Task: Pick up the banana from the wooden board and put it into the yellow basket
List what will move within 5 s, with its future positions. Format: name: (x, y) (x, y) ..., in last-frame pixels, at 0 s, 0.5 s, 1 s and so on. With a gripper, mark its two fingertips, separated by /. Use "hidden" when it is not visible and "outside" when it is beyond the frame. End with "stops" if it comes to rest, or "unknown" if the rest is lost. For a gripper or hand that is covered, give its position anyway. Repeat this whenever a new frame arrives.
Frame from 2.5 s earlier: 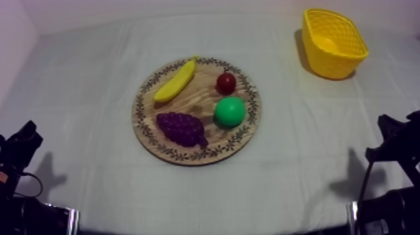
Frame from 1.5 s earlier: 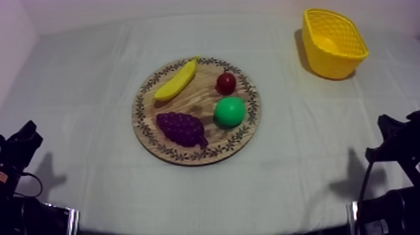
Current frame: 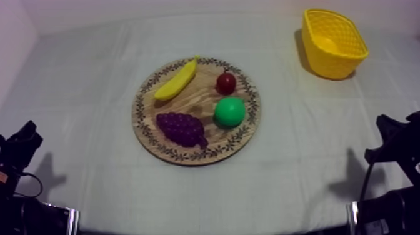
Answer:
robot's right gripper: (380, 118)/(380, 118) (380, 118)/(380, 118) (374, 121)/(374, 121) (377, 121)/(378, 121) (381, 68)/(381, 67) (316, 18)/(316, 17) (250, 11)/(250, 10) (217, 41)/(215, 34) (208, 58)/(192, 18) (202, 87)/(181, 46) (185, 91)/(165, 53)

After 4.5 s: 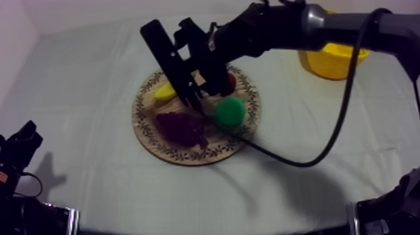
yellow banana: (177, 81) (177, 81) (177, 81) (177, 83) (175, 81) (177, 79) (176, 78) (175, 77) (183, 69) (228, 32) (273, 4)
purple grapes: (182, 129) (182, 129) (182, 129) (182, 129) (182, 129) (182, 129) (179, 126) (177, 124) stops
green lime: (230, 112) (230, 112) (230, 112) (230, 112) (230, 112) (230, 112) (227, 110) (225, 108) stops
robot's right gripper: (202, 87)/(181, 46) (185, 91)/(165, 53) (181, 95)/(162, 59) (181, 97)/(165, 69) (174, 93)/(165, 75) (175, 84)/(168, 68) (177, 98)/(166, 73) (175, 91)/(167, 72) (180, 89)/(173, 73) (209, 53)/(203, 34) (279, 13)/outside

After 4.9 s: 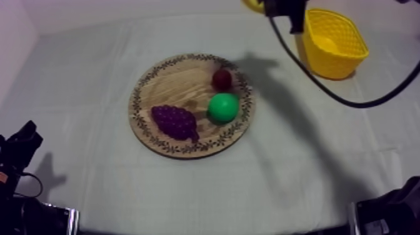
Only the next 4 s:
yellow banana: (264, 3) (311, 7) (337, 15) (334, 30) (332, 42) (329, 44) stops
robot's right gripper: (265, 18)/outside (317, 11)/outside (330, 23)/(333, 9) (332, 30)/(335, 17) (328, 42)/(332, 30) (333, 28)/(336, 23) (367, 16)/(367, 15) (389, 51)/(390, 51) (385, 106)/(386, 106)

